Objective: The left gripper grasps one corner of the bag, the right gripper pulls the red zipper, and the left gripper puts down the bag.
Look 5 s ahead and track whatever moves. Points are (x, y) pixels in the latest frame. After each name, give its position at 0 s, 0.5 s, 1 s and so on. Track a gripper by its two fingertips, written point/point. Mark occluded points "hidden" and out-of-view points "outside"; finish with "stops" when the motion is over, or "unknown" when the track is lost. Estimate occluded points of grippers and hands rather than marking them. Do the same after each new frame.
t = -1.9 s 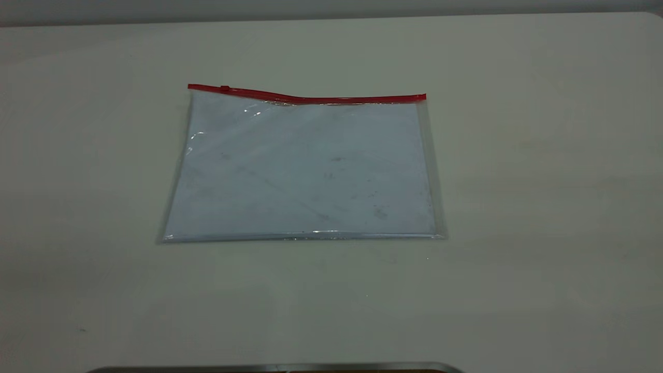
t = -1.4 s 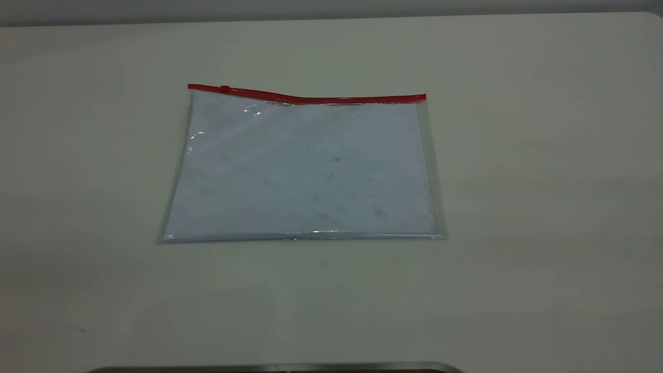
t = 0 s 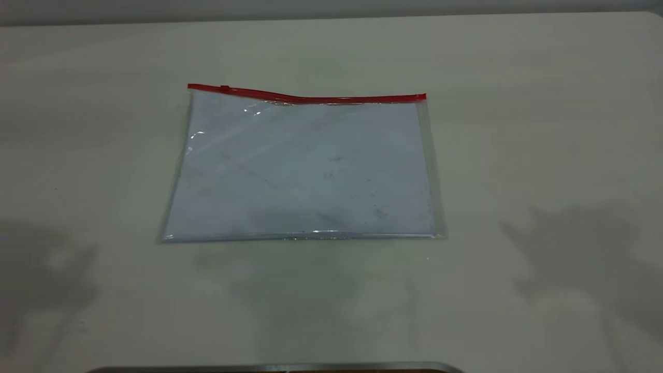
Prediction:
clear plastic bag with red zipper: (305, 169) (305, 169) (305, 169) (305, 169) (305, 166) (323, 167) (339, 171) (346, 174) (346, 174) (330, 169) (310, 162)
robot's left gripper: outside (65, 42)/(100, 33) (150, 90)/(174, 79) (204, 117)/(226, 111) (224, 102)/(225, 102) (262, 88)/(262, 91) (276, 87)/(277, 90) (284, 86)/(284, 89) (284, 86)/(284, 89) (285, 82)/(285, 85) (265, 54)/(266, 57)
robot's right gripper: outside outside outside outside (386, 4)/(405, 5) (310, 33)/(325, 30) (292, 46)/(307, 45) (293, 61)/(309, 59) (288, 68)/(299, 66) (292, 66)/(293, 66) (289, 54)/(290, 54)

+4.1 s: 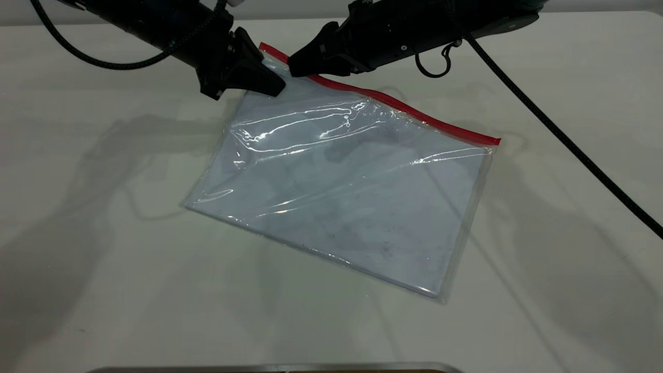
clear plastic bag with red zipper: (346, 174) (327, 168) (305, 160) (285, 151) (273, 139) (240, 109) (218, 86) (218, 87) (240, 128) (304, 198) (305, 204)
robot's left gripper: (284, 86)/(284, 89) (284, 80)/(284, 83) (264, 50)/(264, 53) (262, 34)/(262, 36) (255, 17)/(255, 19) outside outside outside (238, 21)/(239, 22) (247, 41)/(259, 39) outside
robot's right gripper: (290, 67)/(297, 66) (291, 66)/(293, 66) (289, 54)/(290, 54) (291, 51)/(293, 51) (295, 47)/(296, 47) (307, 56)/(308, 56) (362, 113)/(363, 112) (382, 133)/(383, 131) (371, 29)/(384, 19) outside outside

